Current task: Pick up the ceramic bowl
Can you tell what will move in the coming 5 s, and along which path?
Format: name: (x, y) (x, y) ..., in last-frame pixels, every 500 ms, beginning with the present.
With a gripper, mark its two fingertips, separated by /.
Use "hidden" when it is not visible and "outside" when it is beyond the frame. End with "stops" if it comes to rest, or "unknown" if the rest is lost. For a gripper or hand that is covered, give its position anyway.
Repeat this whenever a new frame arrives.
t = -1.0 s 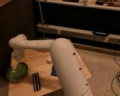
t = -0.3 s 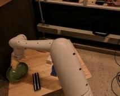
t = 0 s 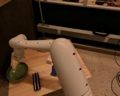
green ceramic bowl: (17, 72) (17, 72) (17, 72) (17, 72) (17, 72) (17, 72) (17, 72) (17, 72) (17, 72) (17, 72) (15, 70)
robot's right gripper: (23, 60)/(14, 70) (23, 60)/(14, 70) (23, 60)/(14, 70) (25, 59)/(15, 68) (31, 59)/(18, 62) (30, 62)/(16, 64) (29, 64)/(18, 66) (30, 66)/(21, 67) (31, 67)/(22, 68) (29, 67)/(22, 68) (25, 67)/(24, 67)

